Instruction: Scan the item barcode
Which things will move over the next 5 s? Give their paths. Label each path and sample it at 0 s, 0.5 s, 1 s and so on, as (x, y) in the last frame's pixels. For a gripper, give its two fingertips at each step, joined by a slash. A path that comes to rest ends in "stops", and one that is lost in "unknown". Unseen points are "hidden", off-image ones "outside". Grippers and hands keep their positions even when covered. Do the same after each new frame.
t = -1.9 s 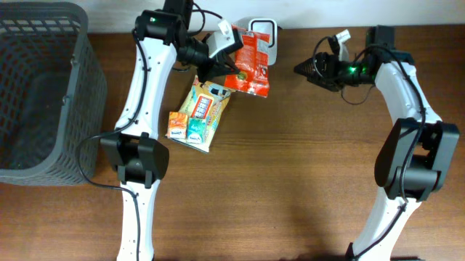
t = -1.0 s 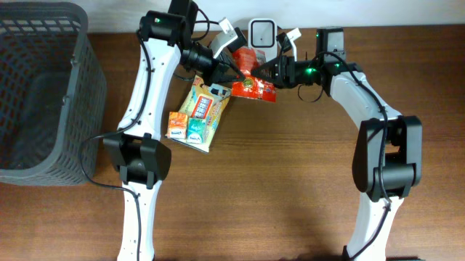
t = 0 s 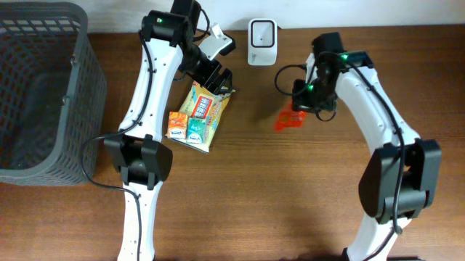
red snack bag: (292, 115) (284, 137) (282, 140) (281, 139) (280, 137) (281, 129) (294, 113) (294, 124) (291, 123) (287, 112) (283, 62)
robot's left gripper: (208, 73)/(231, 89) (206, 77)/(230, 92) (206, 77)/(230, 93) (206, 78)/(229, 94) (206, 78)/(229, 94) (206, 76)/(230, 92) (183, 73)/(211, 88) (176, 73)/(204, 87) (175, 74)/(204, 87) (176, 68)/(205, 82) (176, 68)/(205, 82)
robot's right gripper: (298, 109)/(300, 109) (280, 135)/(302, 125) (265, 124)/(299, 122) (279, 131)/(300, 134) (278, 134)/(291, 136) (283, 132)/(283, 132) (301, 98)/(301, 98) (282, 126)/(311, 125) (282, 123)/(303, 123) (290, 121)/(291, 121) (297, 60)/(298, 60)

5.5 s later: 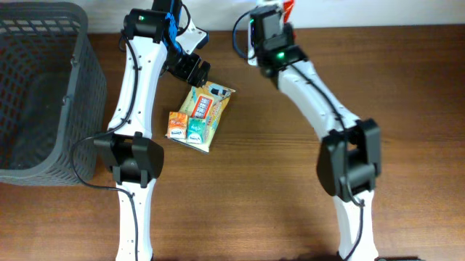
red snack bag: (280, 12) (271, 34) (295, 36) (390, 57) (444, 131) (455, 147) stops
robot's left gripper: (176, 68)/(205, 82) (176, 68)/(205, 82) (176, 68)/(205, 82) (176, 68)/(205, 82) (177, 68)/(205, 82) (177, 68)/(205, 82) (177, 68)/(205, 82) (177, 68)/(205, 82) (184, 75)/(211, 87) (168, 87)/(201, 92) (177, 94)/(210, 94)
robot's right gripper: (274, 32)/(274, 32) (267, 44)/(267, 44) (278, 43)/(278, 43) (398, 73)/(399, 73) (461, 126)/outside (432, 93)/(451, 119) (293, 80)/(323, 88) (244, 101)/(276, 98) stops

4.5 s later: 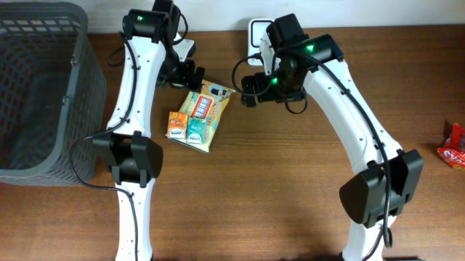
teal tissue pack: (196, 130) (196, 130) (196, 130) (196, 130) (197, 131) (199, 134) (201, 140) (201, 140) (201, 140) (201, 141) (207, 142)
robot's left gripper: (168, 87)/(201, 92) (177, 94)/(210, 94) (170, 132)/(204, 133) (191, 133)/(205, 133) (196, 137)/(206, 137) (208, 142)/(208, 142) (212, 135)/(212, 135) (184, 135)/(214, 135) (196, 134)/(214, 134) (197, 138)/(213, 138) (204, 143)/(204, 143)

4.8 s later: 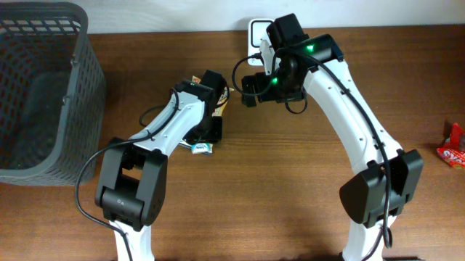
teal tissue pack: (202, 142) (215, 142) (225, 141) (233, 141) (240, 141) stops
robot's left gripper: (198, 142)/(210, 142) (209, 147)/(209, 147) (231, 139)/(231, 139) (231, 143)/(242, 141) (180, 121)/(214, 117) (154, 122)/(191, 119) (151, 123)/(188, 121) (151, 124)/(188, 121) (153, 123)/(189, 120) stops
robot's right gripper: (243, 102)/(276, 98) (243, 102)/(276, 98) (243, 102)/(276, 98) (243, 102)/(276, 98) (243, 101)/(276, 98) (247, 114)/(281, 113) (254, 138)/(292, 134) (269, 154)/(304, 148) (261, 135)/(281, 141) (242, 145)/(257, 155) (240, 140)/(251, 151)

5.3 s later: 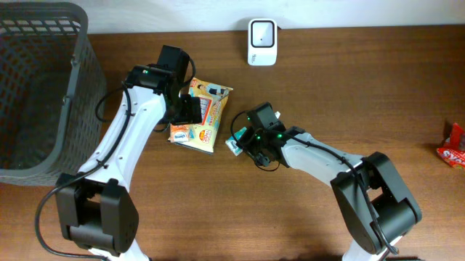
teal tissue pack: (239, 141) (237, 141) (243, 122) (248, 109) (254, 96) (254, 96) (254, 85) (272, 128) (299, 109) hidden (264, 34)
robot's right gripper: (240, 143)/(250, 153) (242, 144)/(242, 145) (248, 125)/(248, 125) (241, 113)/(241, 113) (258, 100)/(258, 99) (258, 100)/(258, 100) (259, 90)/(259, 90) (279, 132)/(279, 132) (305, 90)/(305, 90) (286, 43)/(286, 42) (260, 36)/(260, 36)

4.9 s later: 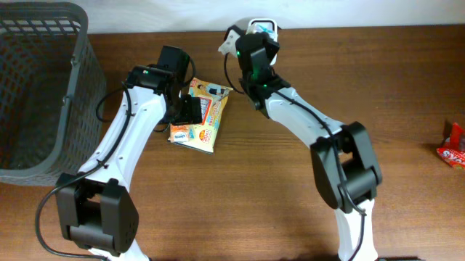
teal tissue pack: (264, 33) (263, 34) (271, 31) (270, 30) (269, 28) (270, 28) (272, 28) (308, 27) (371, 48) (409, 82) hidden
robot's right gripper: (264, 36)/(264, 35) (265, 38)/(265, 37) (273, 35)/(273, 34) (265, 37)/(266, 37) (268, 33)/(268, 33) (271, 28)/(271, 28) (274, 28)/(274, 27) (290, 27)/(291, 26) (375, 57)/(376, 57) (394, 88)/(425, 79) (369, 76)/(407, 74)

